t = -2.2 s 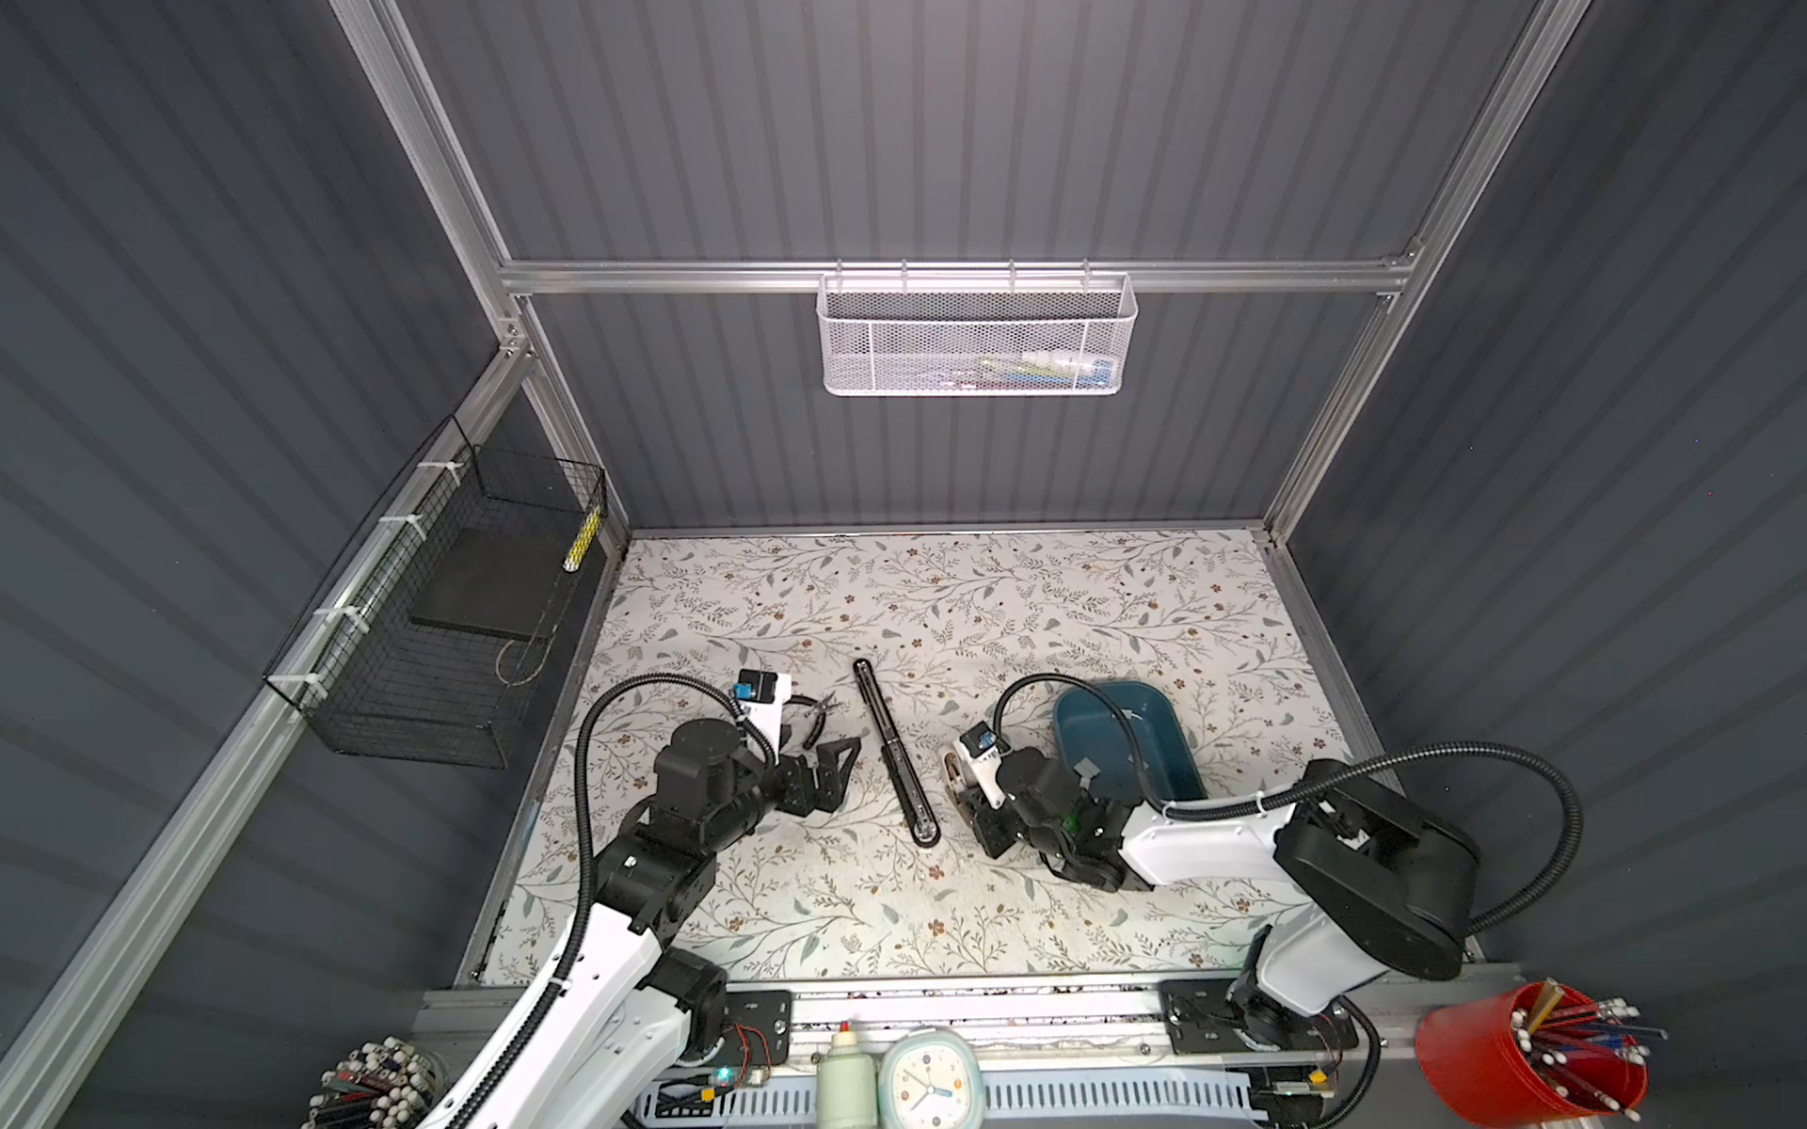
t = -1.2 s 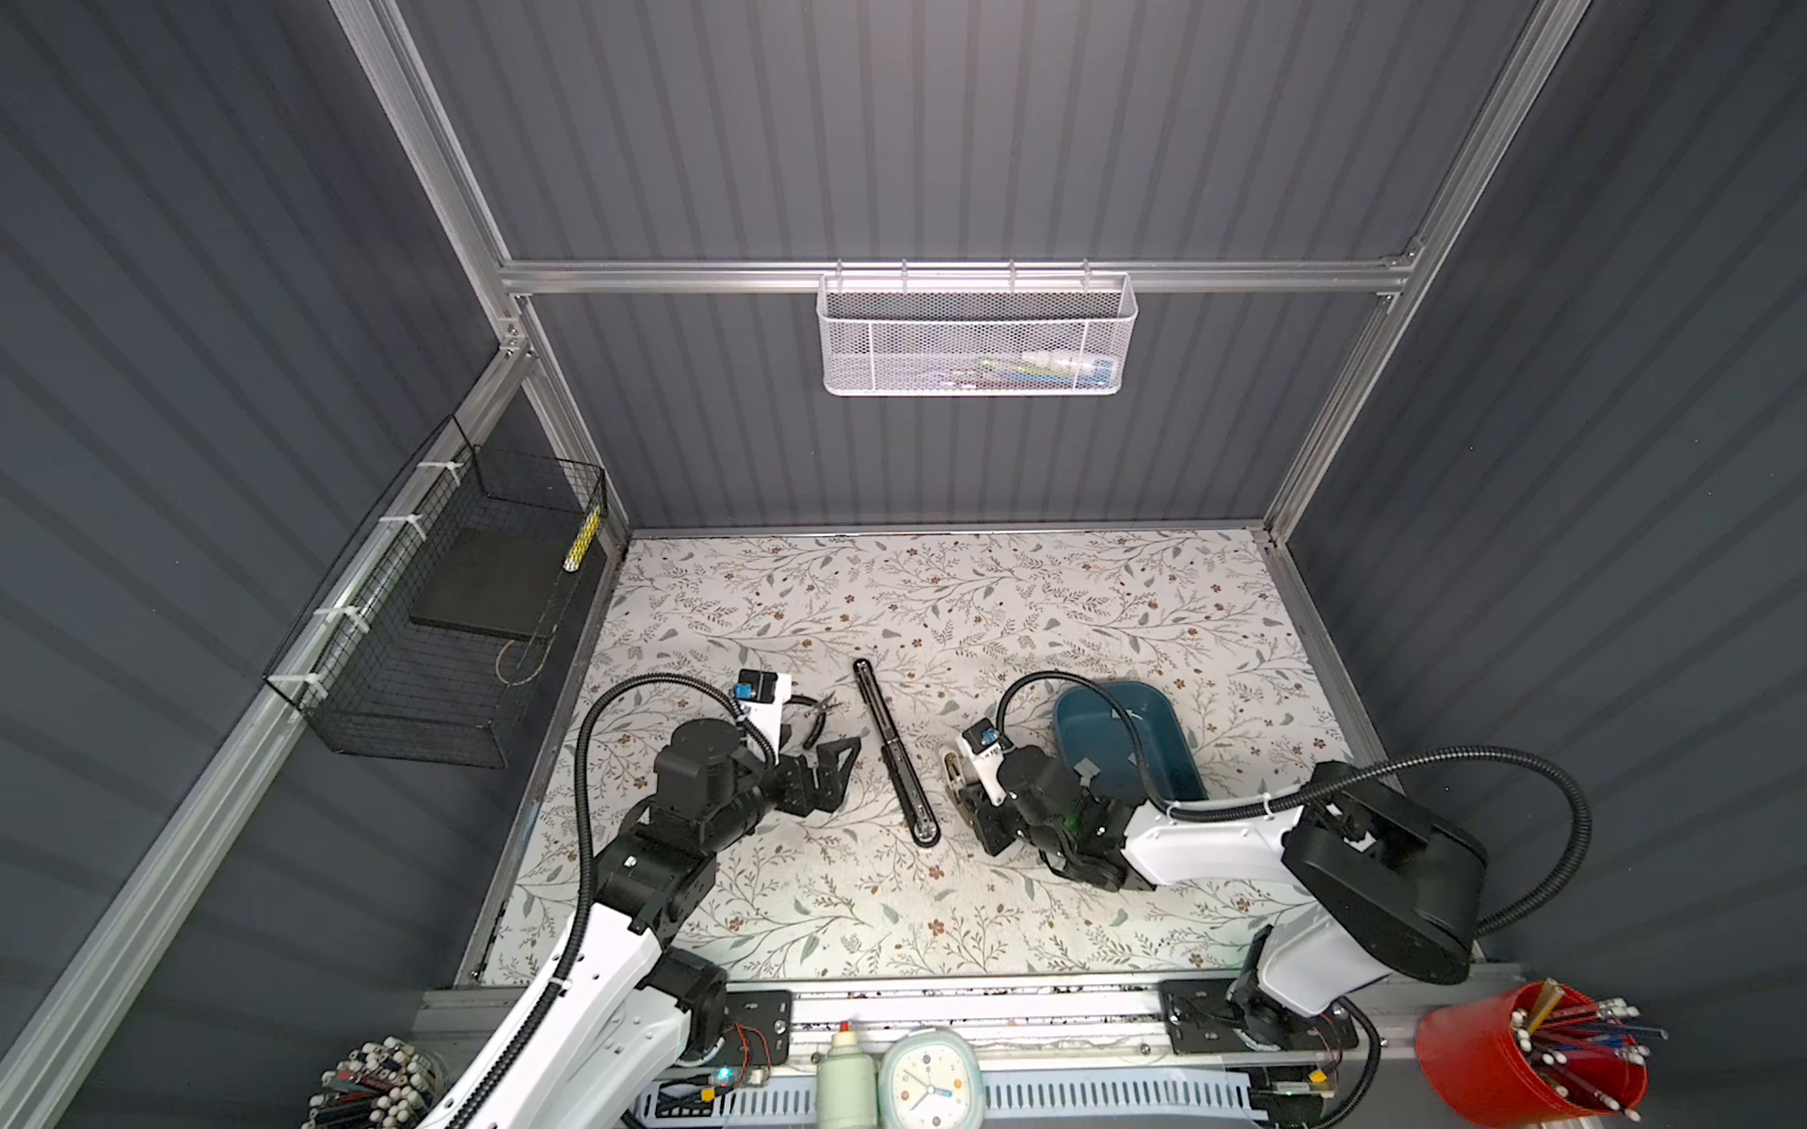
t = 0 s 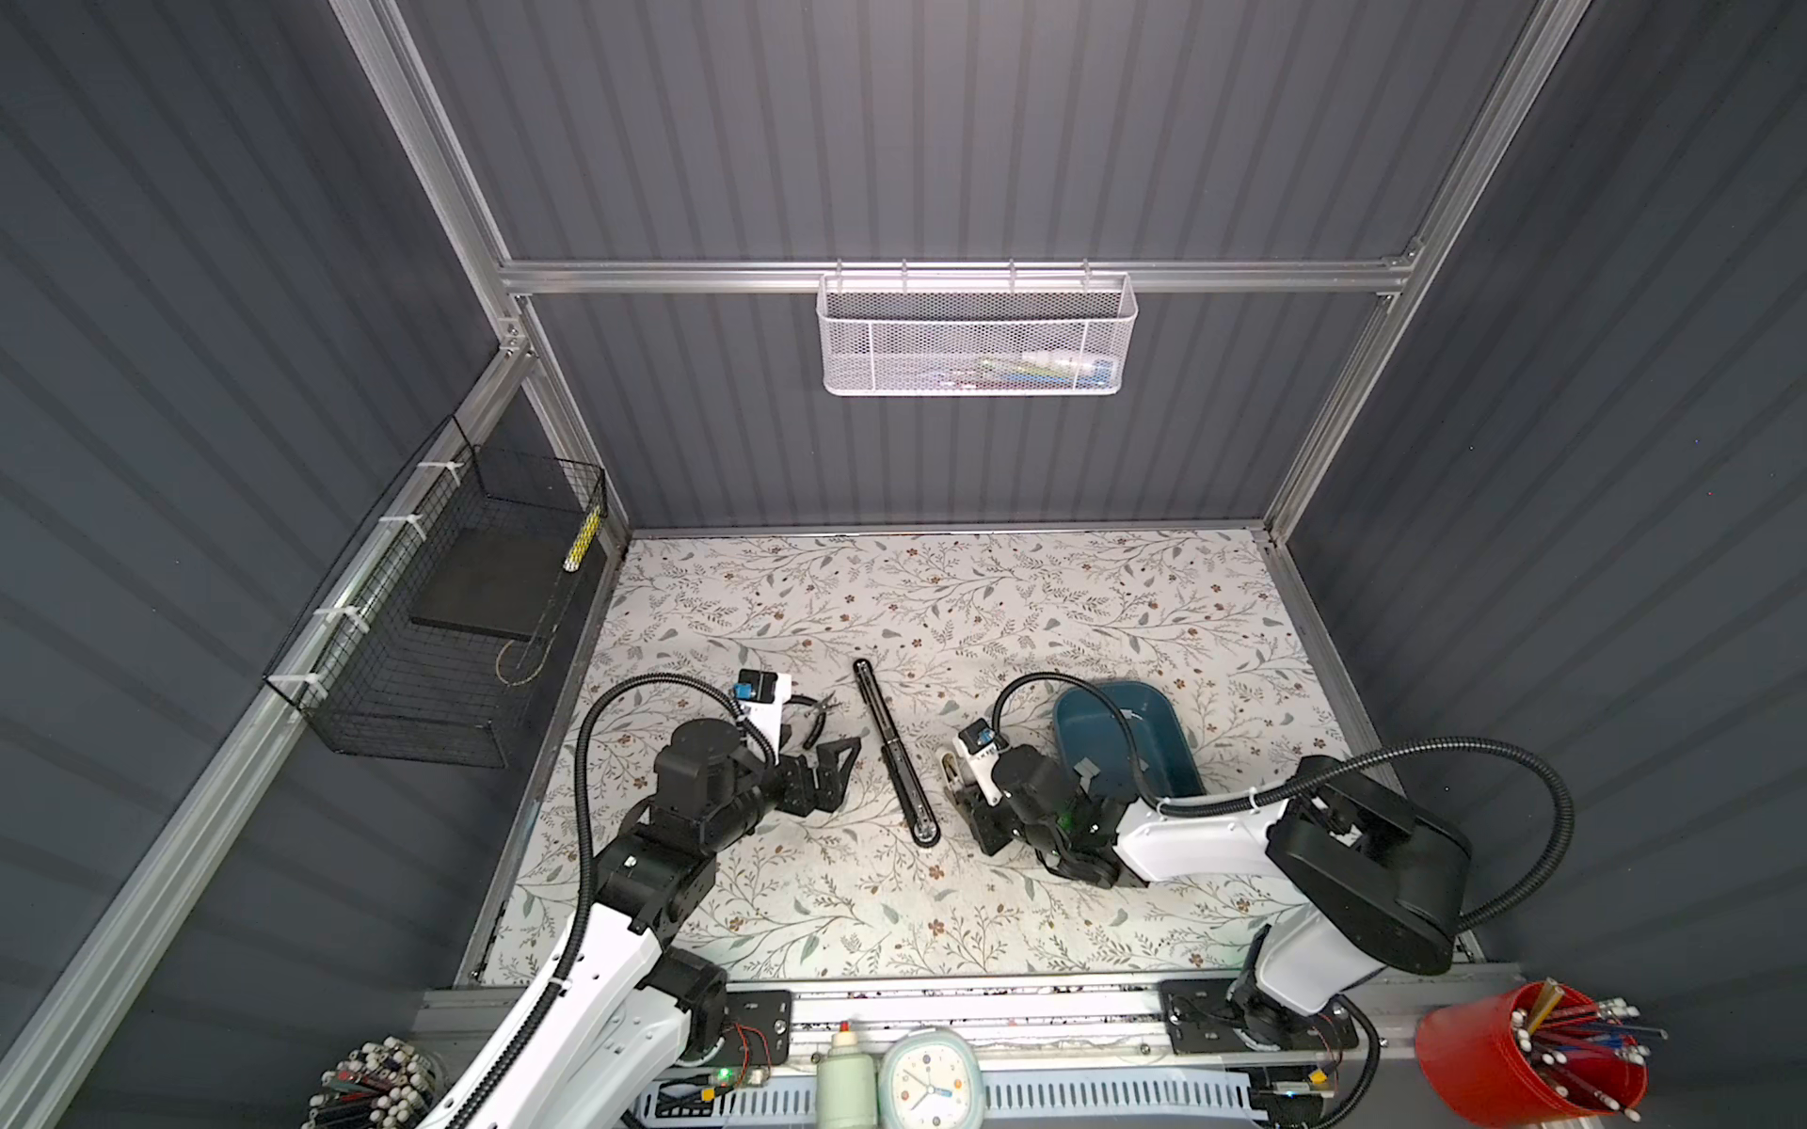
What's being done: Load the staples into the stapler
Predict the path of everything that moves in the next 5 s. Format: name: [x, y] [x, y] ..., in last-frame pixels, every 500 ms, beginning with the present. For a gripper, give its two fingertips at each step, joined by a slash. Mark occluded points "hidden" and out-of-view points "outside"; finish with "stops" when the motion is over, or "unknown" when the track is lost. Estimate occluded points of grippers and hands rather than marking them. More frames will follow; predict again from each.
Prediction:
robot's left gripper: [791, 730]/[857, 743] [791, 730]/[857, 743] [791, 729]/[857, 743] [791, 729]/[857, 743] [791, 728]/[857, 741] [808, 699]/[873, 717] [795, 663]/[864, 680] [787, 638]/[858, 656] stops
robot's right gripper: [960, 796]/[965, 791] [960, 796]/[965, 792] [961, 799]/[967, 795] [959, 806]/[976, 794] [971, 789]/[988, 781] [1087, 759]/[1108, 759] [1125, 755]/[1146, 762] [1122, 734]/[1155, 746] [1110, 741]/[1146, 757] stops

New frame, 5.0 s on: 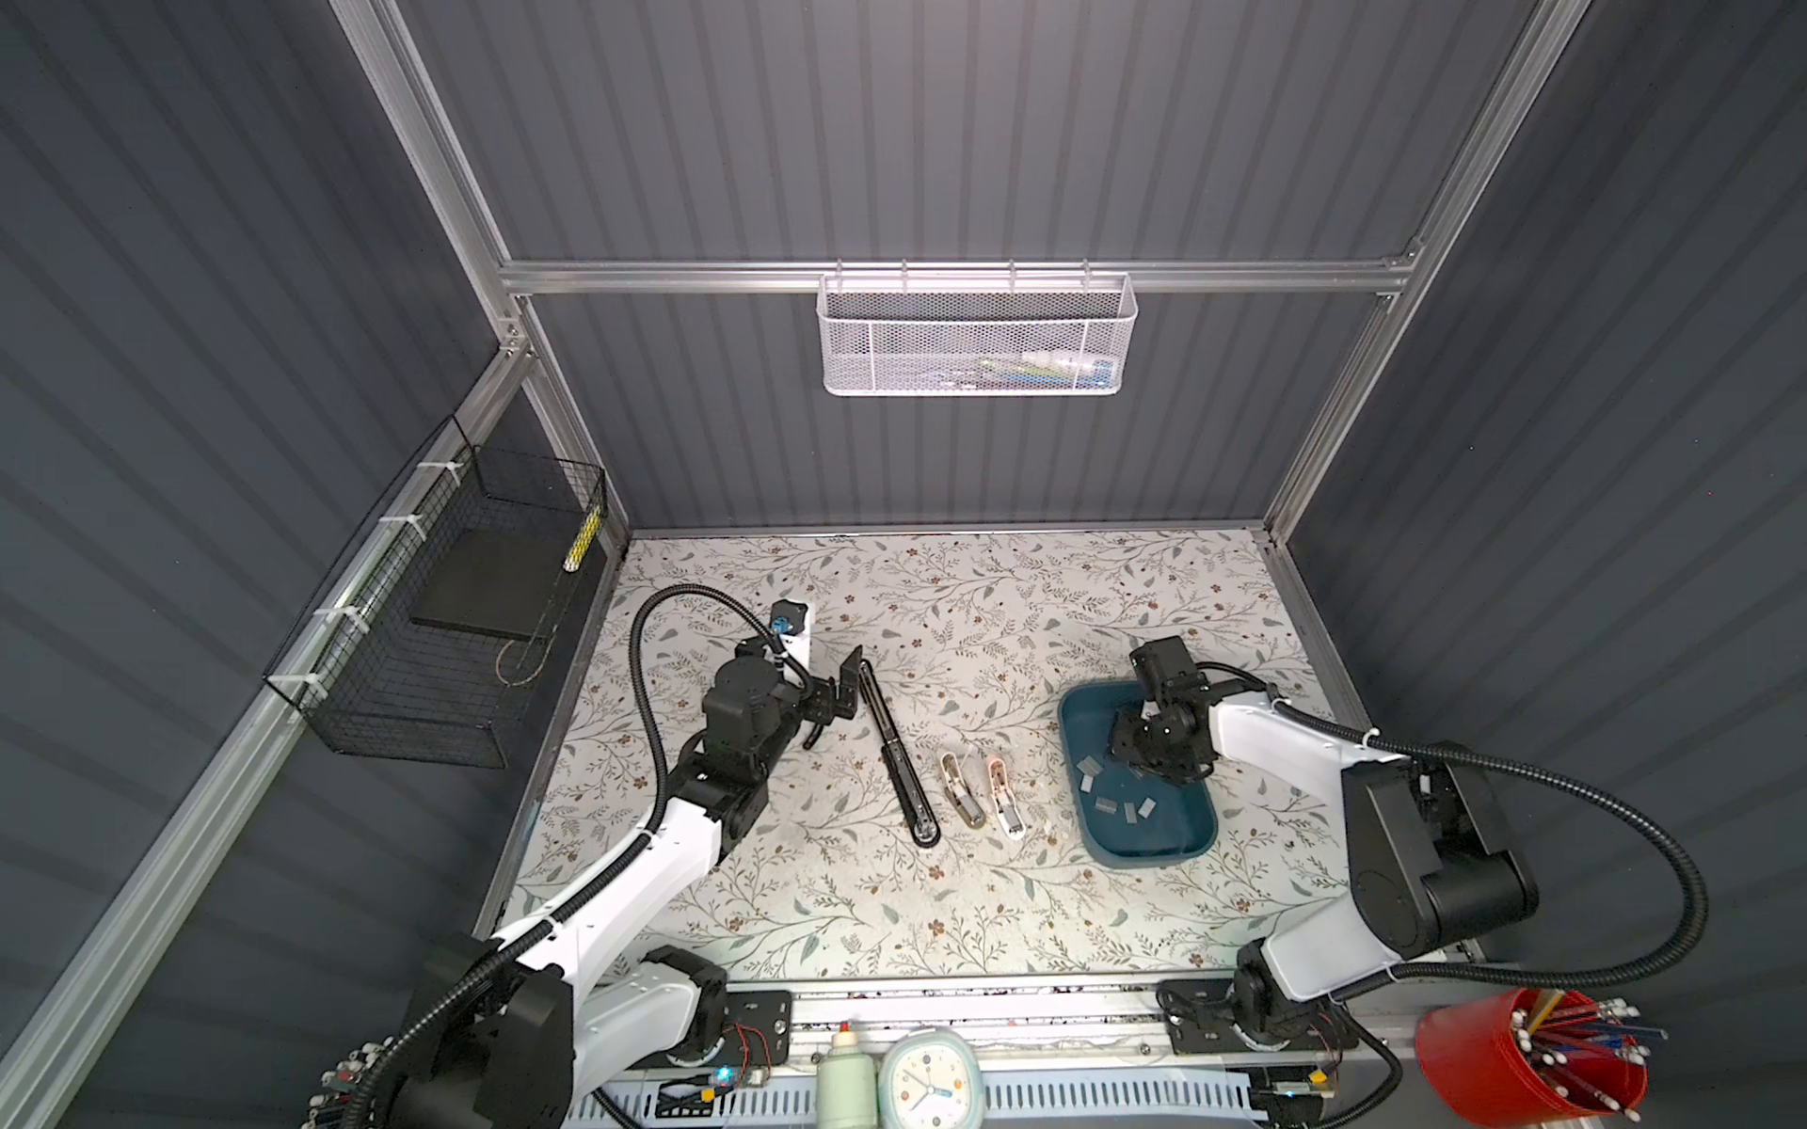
robot's left gripper: [786, 631]/[858, 649] [786, 633]/[858, 650] [786, 633]/[859, 651] [787, 633]/[859, 651] [790, 633]/[861, 652] [796, 663]/[865, 679] [779, 732]/[847, 735] [772, 764]/[838, 762] stops
robot's right gripper: [1109, 753]/[1147, 767] [1106, 760]/[1144, 773] [1117, 758]/[1139, 765] [1125, 760]/[1137, 763] [1126, 760]/[1134, 762] [1113, 719]/[1120, 721] [1075, 728]/[1082, 728] [981, 763]/[988, 761] [916, 784]/[923, 780] [902, 793]/[908, 789] [897, 786]/[903, 782]

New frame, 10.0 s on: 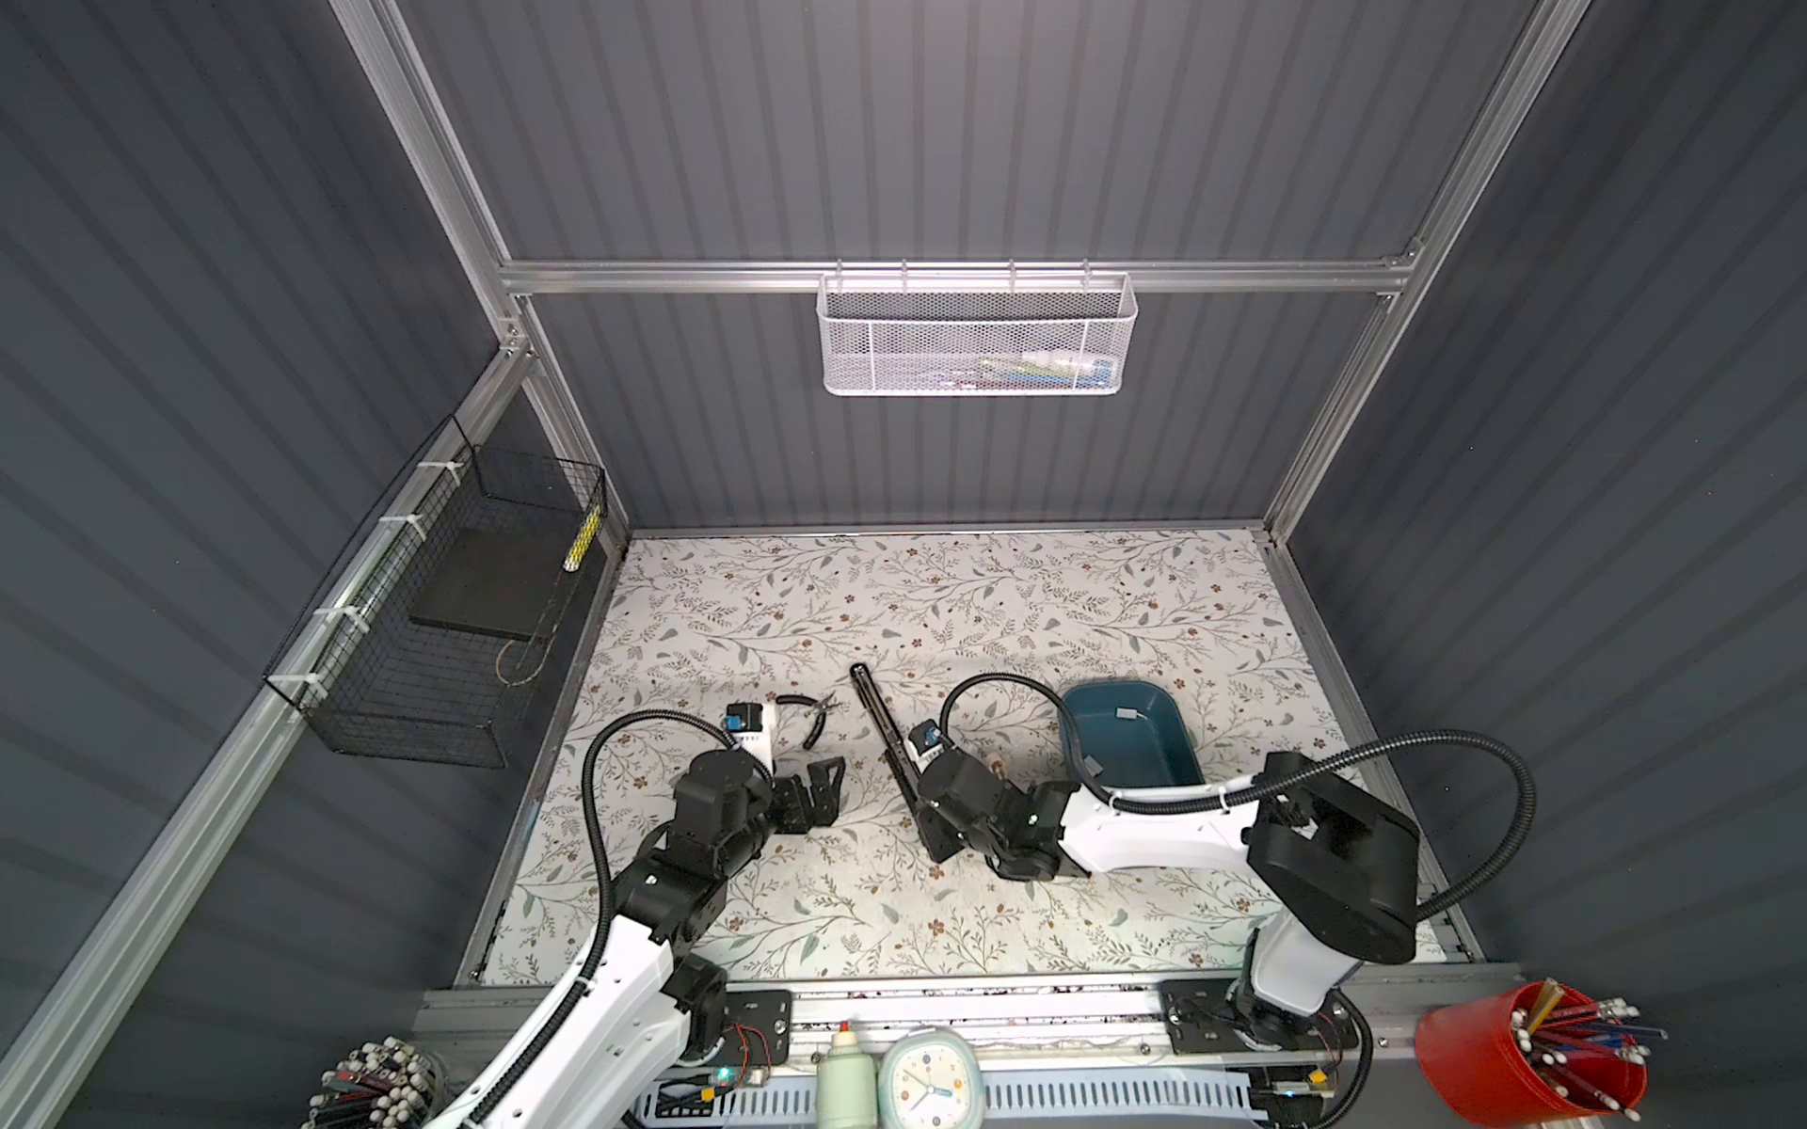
robot's left gripper: [776, 765]/[841, 763] [776, 765]/[841, 763] [776, 765]/[842, 763] [776, 765]/[842, 763] [779, 763]/[845, 760] [805, 625]/[874, 628] [801, 596]/[872, 608] stops
robot's right gripper: [920, 806]/[926, 803] [928, 806]/[934, 803] [927, 809]/[933, 805] [968, 775]/[975, 772] [1099, 740]/[1106, 740] [1100, 723]/[1107, 725] [1117, 724]/[1127, 728] [1113, 725]/[1134, 731] [1081, 759]/[1097, 761] stops

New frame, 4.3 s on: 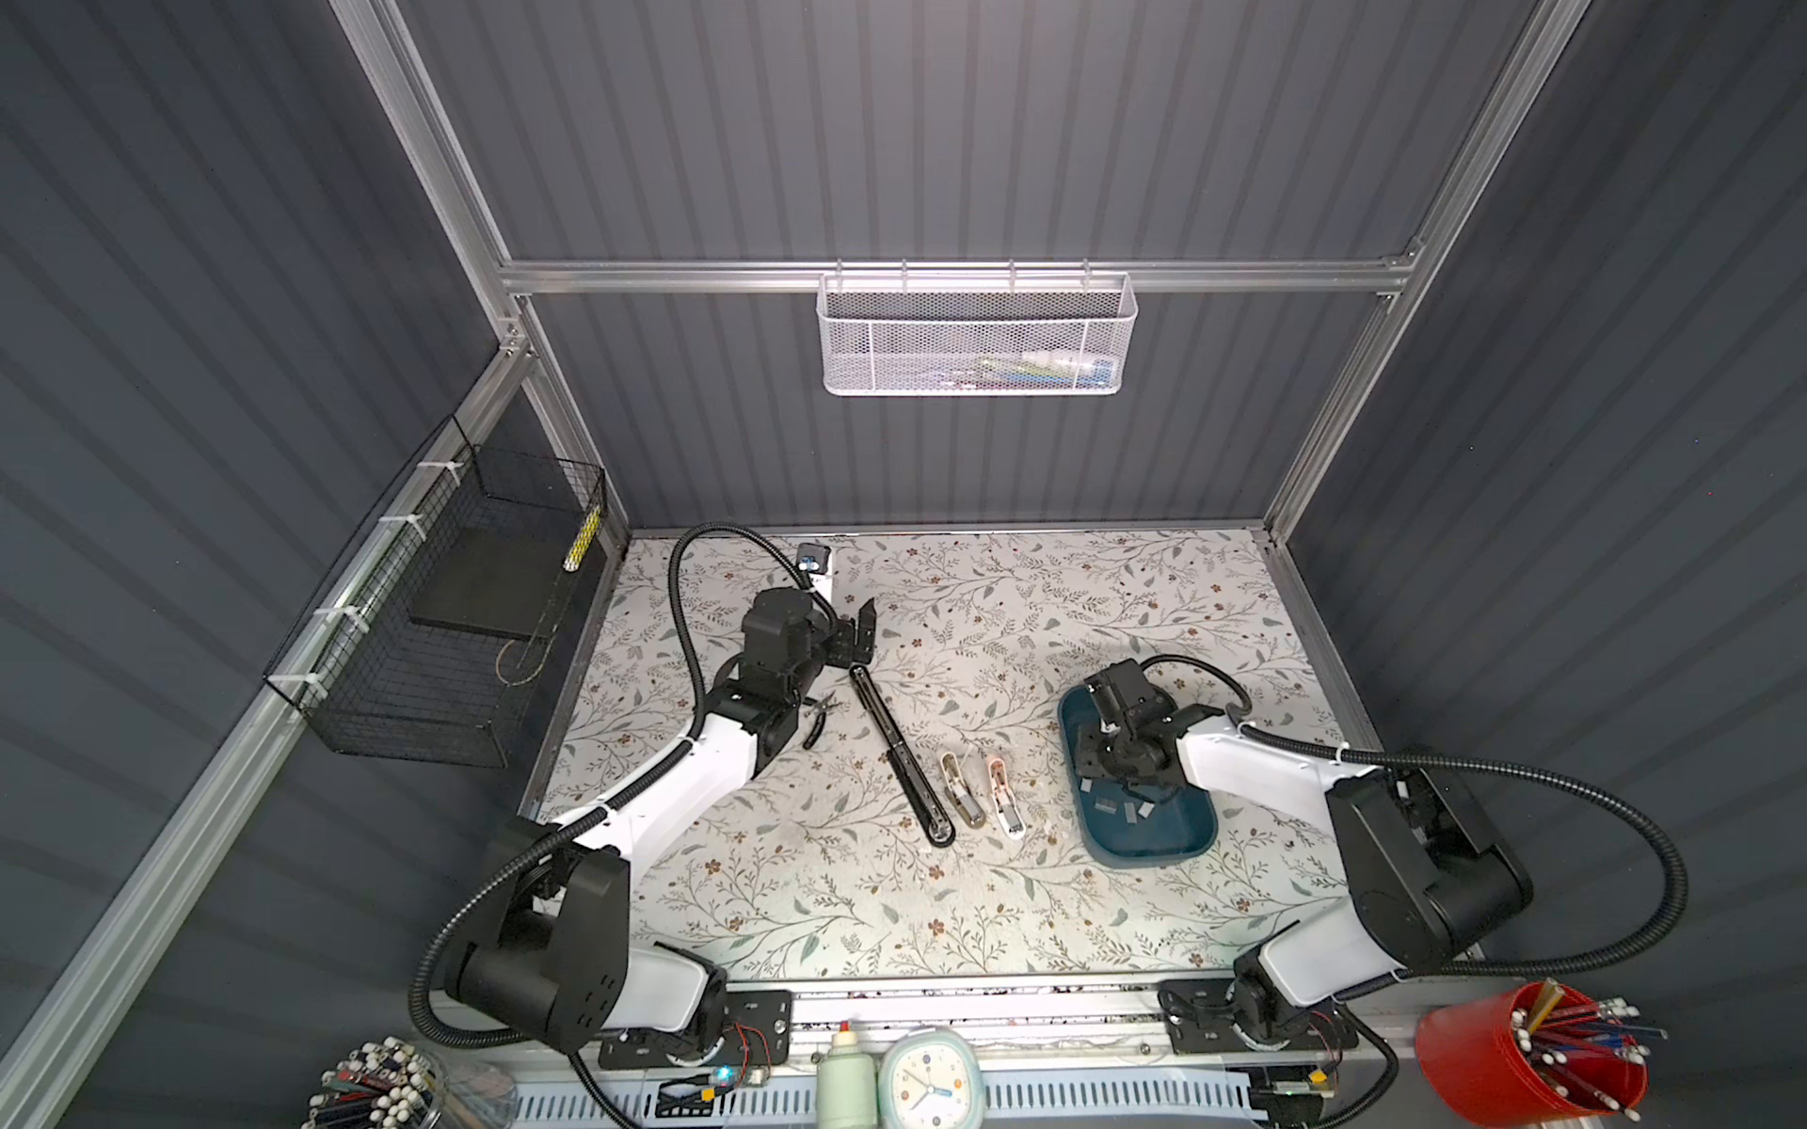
robot's left gripper: [799, 589]/[870, 603] [799, 589]/[870, 603] [799, 589]/[870, 603] [799, 589]/[870, 603] [799, 589]/[871, 603] [799, 589]/[871, 603] [783, 612]/[856, 618] [764, 751]/[833, 747] stops
robot's right gripper: [1088, 759]/[1102, 761] [1088, 760]/[1106, 763] [1094, 757]/[1110, 760] [1108, 763]/[1126, 767] [1106, 766]/[1122, 769] [1110, 768]/[1118, 770] [1108, 730]/[1115, 731] [1022, 738]/[1028, 736] [936, 767]/[942, 764] [921, 780]/[927, 776] [921, 781]/[926, 778]

